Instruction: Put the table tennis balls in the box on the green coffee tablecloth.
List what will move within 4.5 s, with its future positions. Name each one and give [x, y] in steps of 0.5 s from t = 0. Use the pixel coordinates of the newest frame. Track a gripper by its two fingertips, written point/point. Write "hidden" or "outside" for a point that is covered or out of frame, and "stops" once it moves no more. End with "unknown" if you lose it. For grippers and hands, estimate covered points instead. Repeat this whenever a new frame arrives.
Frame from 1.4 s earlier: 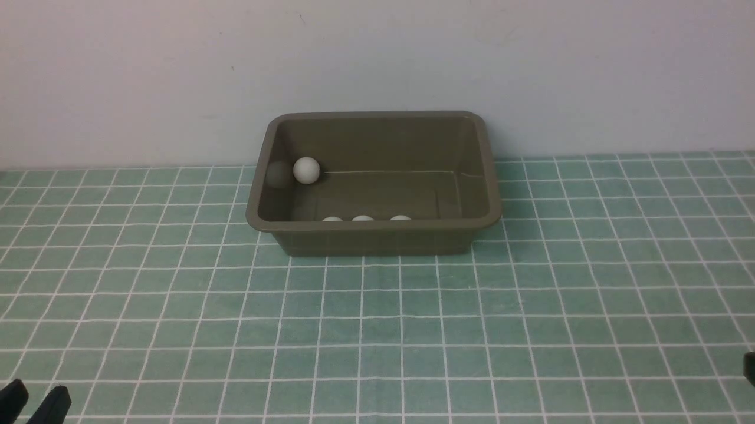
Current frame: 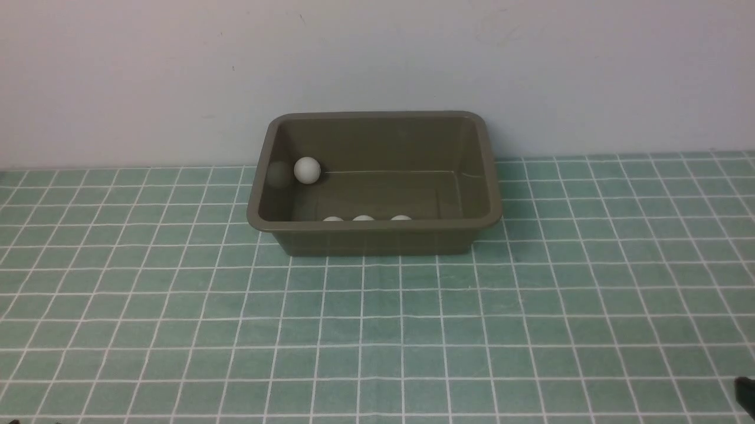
robot's right gripper: [746, 402]/outside [743, 413]/outside outside outside outside outside outside stops

